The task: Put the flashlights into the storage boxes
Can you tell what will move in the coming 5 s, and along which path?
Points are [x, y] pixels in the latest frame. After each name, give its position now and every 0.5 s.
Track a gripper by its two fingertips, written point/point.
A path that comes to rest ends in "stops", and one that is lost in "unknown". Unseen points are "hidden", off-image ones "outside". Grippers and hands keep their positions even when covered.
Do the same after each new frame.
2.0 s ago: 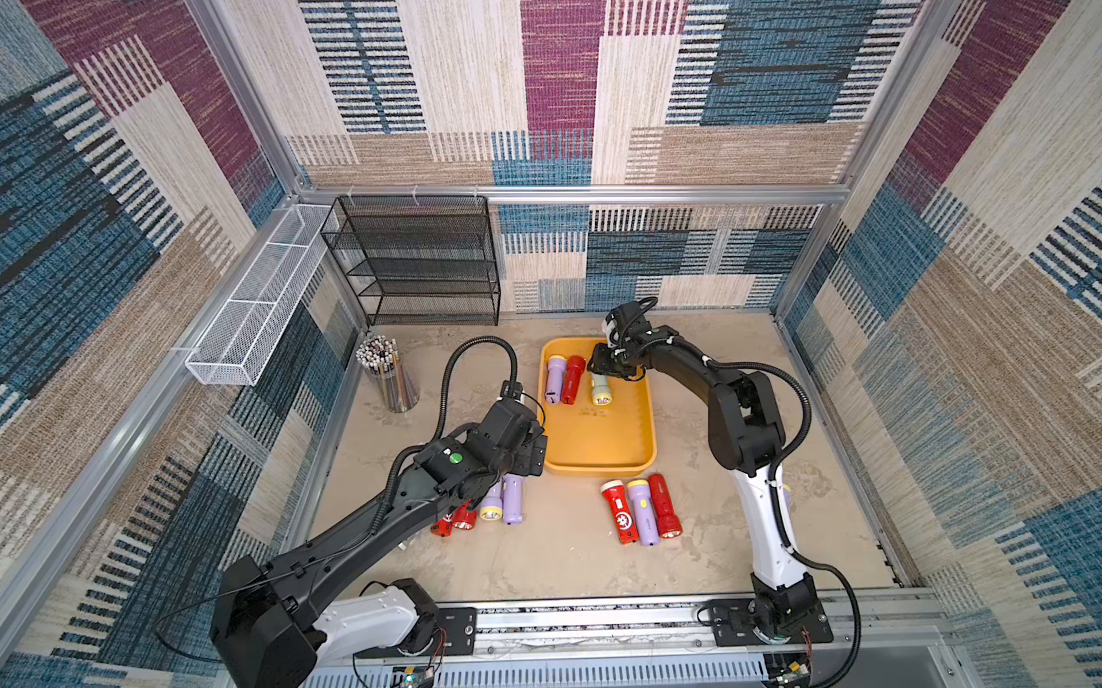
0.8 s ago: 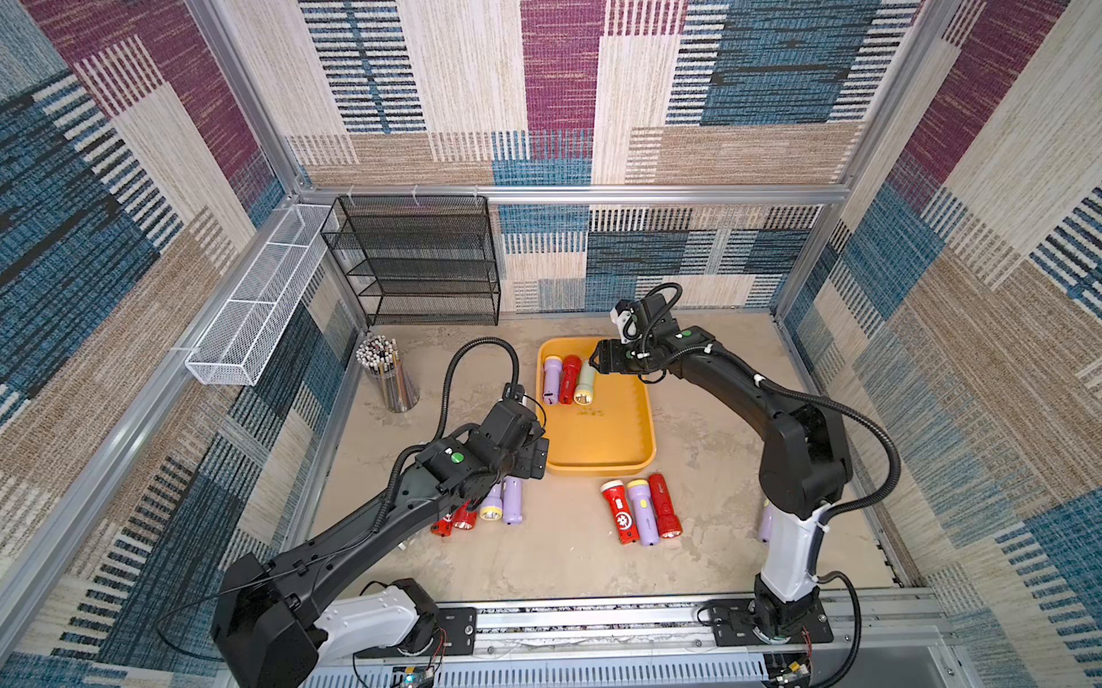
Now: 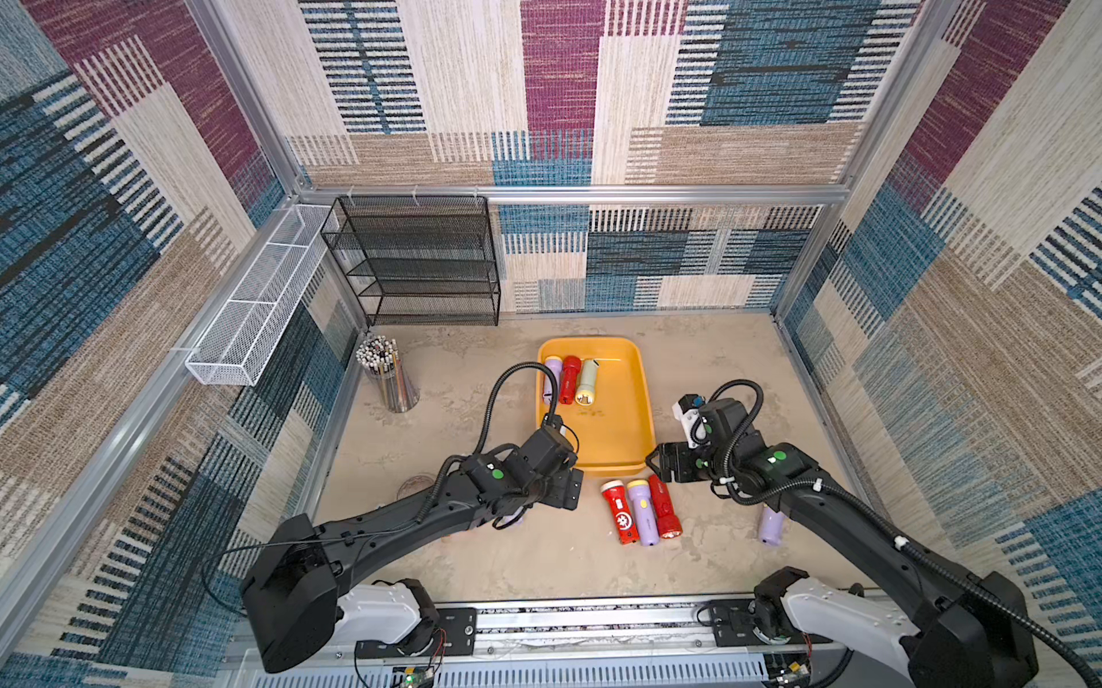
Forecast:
red flashlight: [663, 506] [663, 506] [663, 506] [663, 506] [663, 506] [665, 506] [672, 504] [677, 499] [680, 490] [673, 463] [644, 432]
robot's left gripper: [536, 471]/[578, 483] [562, 495]/[603, 512] [557, 486]/[601, 501] [538, 481]/[583, 497] [522, 480]/[568, 493] [519, 481]/[565, 494] [517, 481]/[563, 494] [516, 480]/[563, 492] [515, 476]/[562, 488] [513, 466]/[561, 479] [501, 458]/[550, 468]
robot's right gripper: [646, 460]/[679, 458] [647, 470]/[683, 470] [655, 477]/[684, 480] [652, 488]/[678, 492] [649, 488]/[672, 490] [650, 487]/[669, 488] [656, 482]/[674, 483] [662, 475]/[680, 476] [665, 464]/[683, 465] [659, 438]/[677, 439] [629, 407]/[646, 407]

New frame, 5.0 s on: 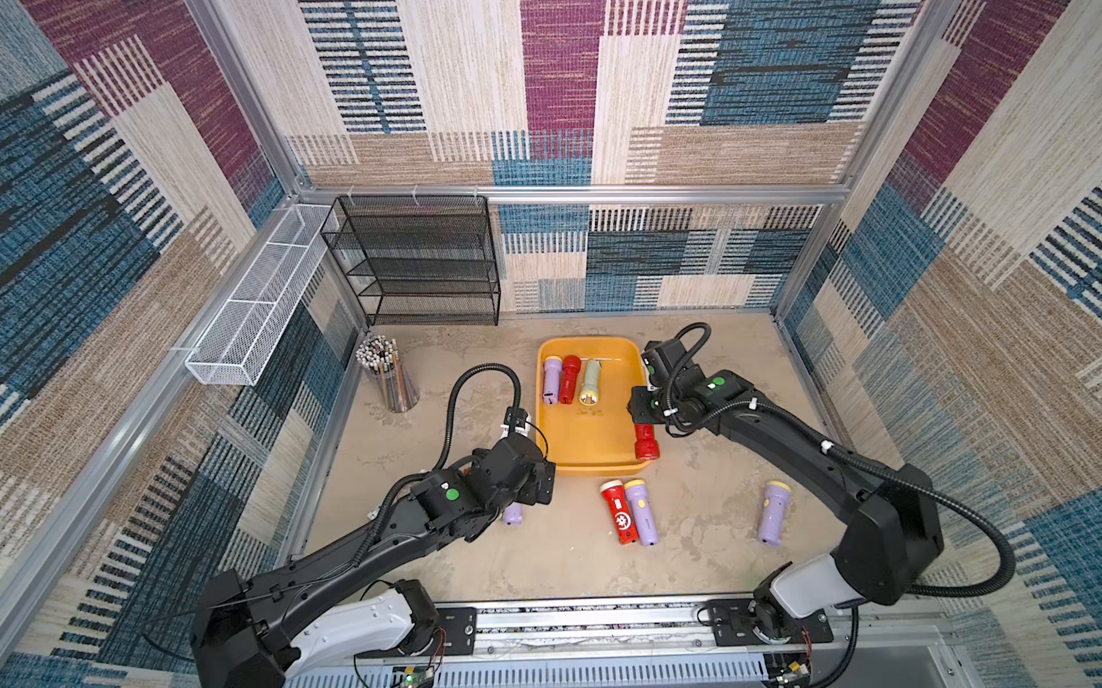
red flashlight: [644, 432] [604, 397] [607, 389] stops
purple flashlight: [642, 511] [642, 511] [642, 511] [642, 511] [642, 511] [642, 511] [642, 511] [642, 511] [642, 511] [646, 509] [647, 483]
robot's left gripper: [501, 458]/[550, 468] [495, 452]/[542, 459] [488, 449]/[536, 455] [486, 452]/[533, 457] [492, 461]/[537, 466] [513, 464]/[556, 471] stops
robot's right gripper: [629, 407]/[646, 407] [592, 377]/[607, 376] [601, 362]/[615, 362] [591, 355]/[612, 356] [604, 365]/[627, 364] [631, 425]/[654, 422] [637, 491]/[660, 489] [636, 518]/[656, 517] [634, 523]/[654, 522] [637, 518]/[653, 517] [636, 491]/[653, 491]

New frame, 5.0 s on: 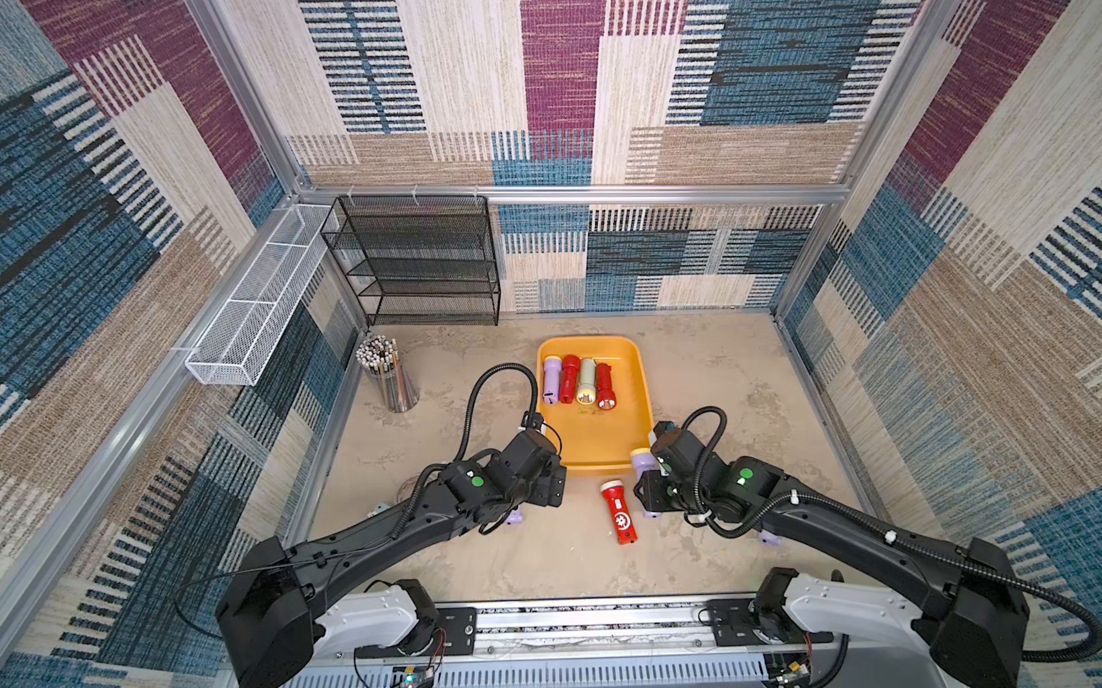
purple flashlight: [647, 483] [630, 433] [622, 390] [621, 373] stops
robot's left gripper: [518, 467]/[561, 477] [519, 457]/[563, 468] [518, 448]/[563, 459] [515, 443]/[560, 454] [513, 443]/[558, 453] [506, 449]/[551, 458] [501, 461]/[546, 468] [508, 479]/[552, 487] [510, 500]/[553, 510] [500, 500]/[544, 509] [498, 494]/[542, 504]
robot's right gripper: [636, 491]/[653, 491] [621, 443]/[639, 442] [615, 397]/[631, 396] [614, 377]/[628, 377] [609, 373]/[631, 373] [614, 373]/[638, 371] [598, 435]/[622, 428] [606, 507]/[631, 499] [611, 530]/[636, 523] [609, 529]/[632, 523] [608, 522]/[624, 517]

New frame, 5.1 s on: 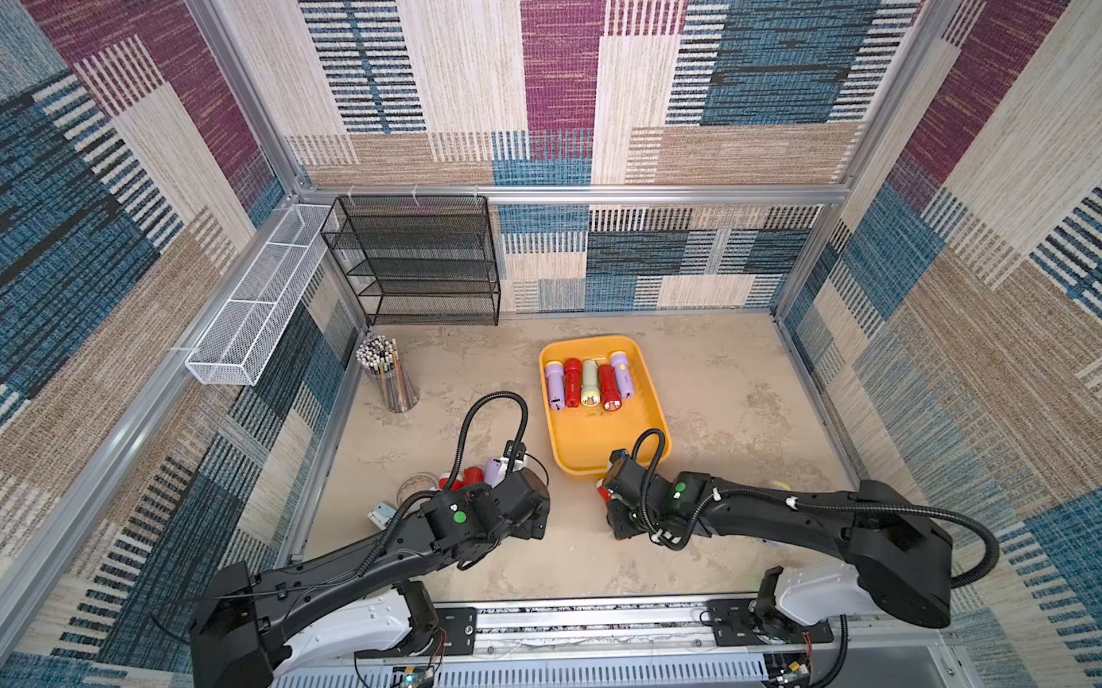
red and white flashlight: [616, 507] [629, 463] [638, 437] [636, 424] stops
robot's left gripper: [496, 495]/[542, 505] [506, 485]/[553, 497] [524, 473]/[569, 486] [534, 462]/[577, 473] [535, 457]/[577, 468] [530, 462]/[572, 472] [490, 490]/[535, 495] [493, 500]/[535, 504] [497, 495]/[533, 497] [512, 496]/[528, 497] [519, 492]/[534, 493]
robot's right gripper: [609, 520]/[625, 515] [615, 476]/[632, 473] [637, 442]/[654, 440] [630, 431]/[645, 429] [625, 426]/[648, 423] [629, 414]/[658, 411] [609, 454]/[648, 443] [600, 519]/[632, 500] [603, 531]/[633, 513] [605, 527]/[637, 509] [609, 511]/[642, 492]

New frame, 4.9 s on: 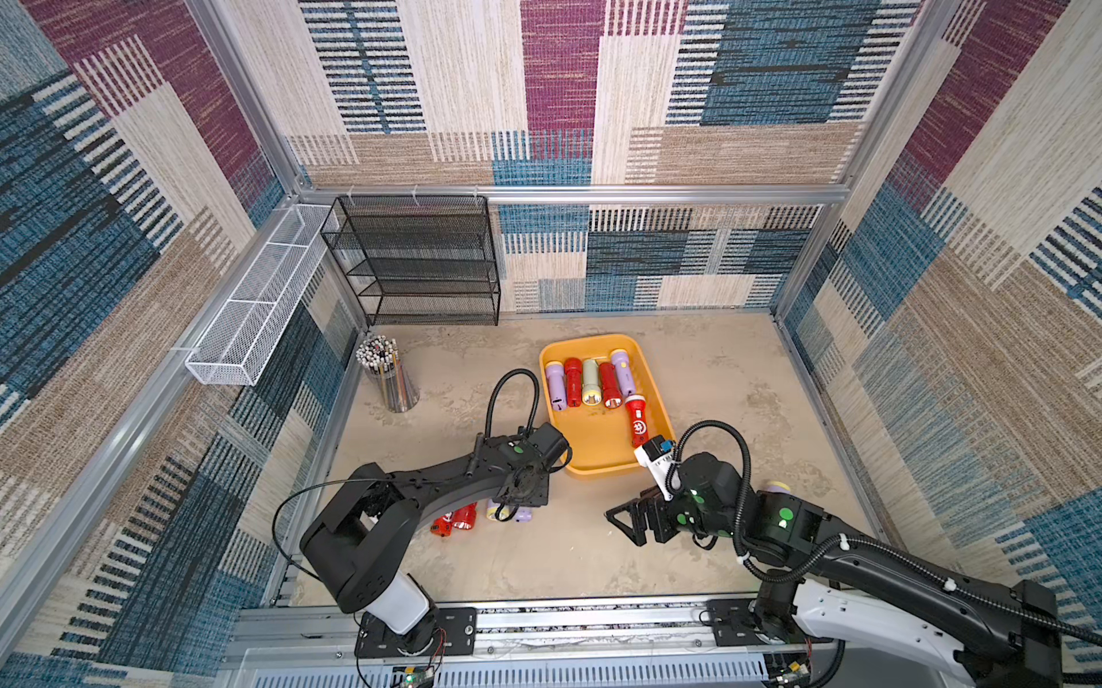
purple flashlight: [523, 492] [544, 454] [590, 430] [614, 430] stops
robot's left gripper: [517, 493]/[532, 494] [537, 454]/[553, 453] [589, 426]/[604, 426] [609, 433]/[624, 433] [613, 432]/[637, 430] [605, 428]/[632, 426] [552, 437]/[575, 437] [551, 438]/[558, 438] [543, 426]/[552, 425] [519, 423]/[544, 422] [485, 474]/[511, 472]
robot's right gripper: [608, 516]/[640, 497] [614, 503]/[649, 486] [622, 500]/[658, 483] [626, 496]/[663, 481] [627, 493]/[666, 479] [625, 489]/[664, 475] [620, 488]/[660, 474] [618, 486]/[657, 474] [603, 480]/[645, 467] [592, 466]/[634, 453] [595, 466]/[635, 452]

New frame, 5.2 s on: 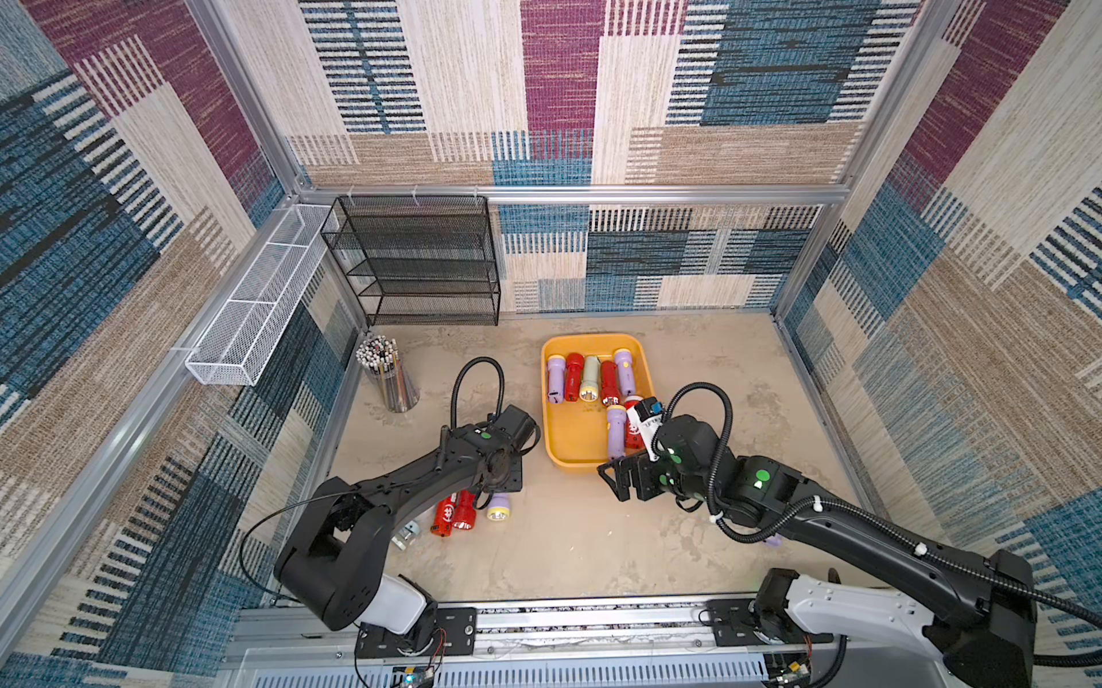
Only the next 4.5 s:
purple flashlight: [499, 490] [505, 482] [522, 467] [556, 443] [587, 425] [597, 432] stops
robot's left gripper: [486, 481]/[511, 480] [496, 488]/[511, 488] [507, 455]/[523, 454] [557, 421]/[573, 420] [582, 423]/[597, 422] [592, 429]/[611, 429] [585, 427]/[610, 427] [531, 445]/[562, 446] [480, 473]/[514, 470] [473, 484]/[504, 479]
robot's right gripper: [600, 470]/[639, 456] [608, 474]/[647, 461] [613, 476]/[651, 463] [620, 480]/[658, 467] [623, 483]/[661, 470] [624, 481]/[663, 469] [621, 481]/[659, 466] [607, 486]/[644, 471] [580, 491]/[610, 474] [578, 492]/[608, 475]

